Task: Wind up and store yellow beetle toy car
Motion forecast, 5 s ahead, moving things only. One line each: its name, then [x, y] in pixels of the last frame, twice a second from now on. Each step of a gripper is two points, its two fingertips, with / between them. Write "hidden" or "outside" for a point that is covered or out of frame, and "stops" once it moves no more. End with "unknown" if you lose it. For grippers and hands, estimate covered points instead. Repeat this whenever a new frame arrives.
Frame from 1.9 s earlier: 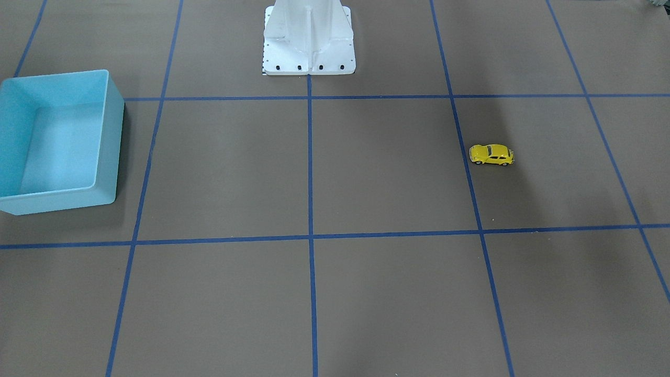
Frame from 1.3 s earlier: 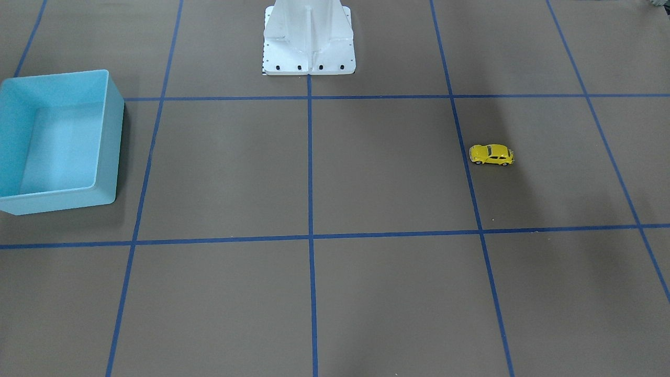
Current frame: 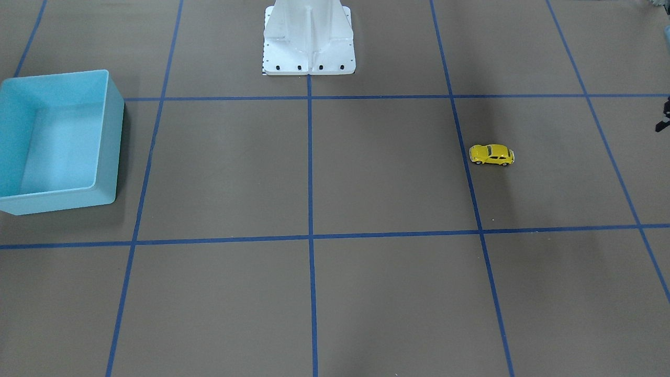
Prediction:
robot's left gripper: outside/[635, 129] [613, 152]/[582, 125] [562, 151]/[538, 122] [517, 145]/[501, 116] [501, 144]/[489, 117] [507, 153]/[499, 127] [504, 160]/[497, 133] [501, 164]/[494, 138] [496, 165]/[491, 146] [492, 164]/[489, 151] [484, 160]/[479, 147]

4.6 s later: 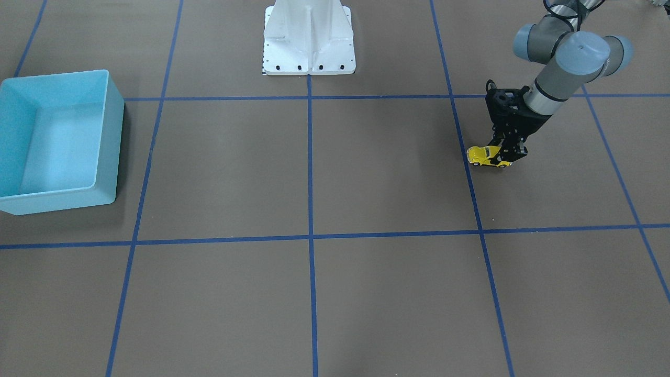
yellow beetle toy car: [490, 156] [478, 151] [474, 148] [474, 147] [474, 146] [484, 146] [494, 147] [505, 149] [512, 150] [517, 151] [521, 152]
robot's left gripper: [492, 163]/[488, 151] [483, 159]/[477, 146] [474, 154]/[470, 141] [474, 152]/[471, 139] [478, 153]/[474, 140] [491, 154]/[487, 141] [499, 155]/[496, 142] [508, 156]/[504, 143] [514, 157]/[510, 144] [520, 158]/[516, 145] [525, 159]/[521, 145]

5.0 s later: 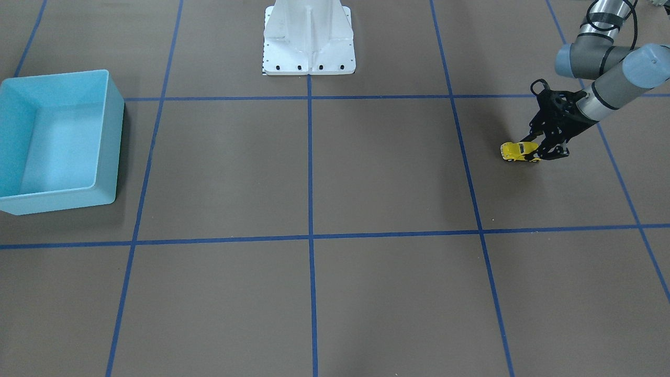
yellow beetle toy car: [521, 152] [523, 151] [513, 150] [502, 149] [478, 147] [412, 144] [339, 140] [336, 140] stops
robot's left gripper: [525, 159]/[521, 145] [528, 158]/[524, 145] [530, 158]/[526, 144] [532, 157]/[527, 143] [537, 162]/[528, 134] [538, 162]/[529, 135] [542, 163]/[532, 135] [551, 165]/[538, 136] [621, 166]/[593, 139] outside/[660, 129] outside
robot's right gripper: outside outside outside outside outside outside outside outside outside [56, 167]/[5, 191] [144, 146]/[107, 179]

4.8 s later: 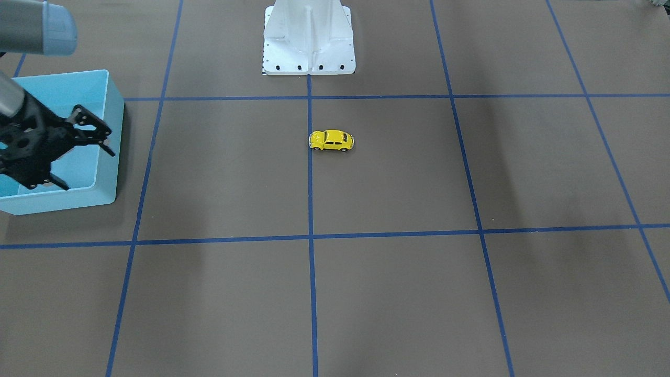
robot's right gripper: [109, 156]/[66, 186] [195, 128]/[168, 165] [251, 118]/[235, 155] [291, 105]/[281, 137] [306, 98]/[300, 129] [316, 105]/[314, 137] [330, 109]/[331, 140] [331, 118]/[333, 149] [328, 126]/[330, 156] stops

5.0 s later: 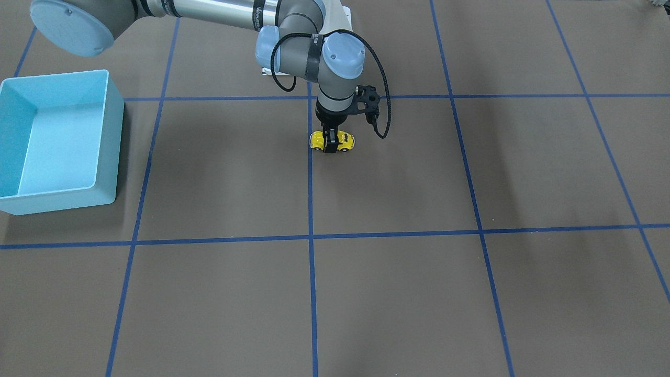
yellow beetle toy car: [332, 140] [316, 148] [290, 155] [187, 163] [85, 171] [22, 172] [9, 164] [8, 167] [16, 177] [23, 185] [23, 185]
robot's right gripper: [326, 126]/[329, 152] [327, 136]/[328, 152] [290, 149]/[289, 165] [193, 160]/[185, 177] [80, 172]/[65, 191] [17, 153]/[0, 170] [8, 149]/outside [11, 154]/outside [19, 146]/outside [0, 150]/outside outside

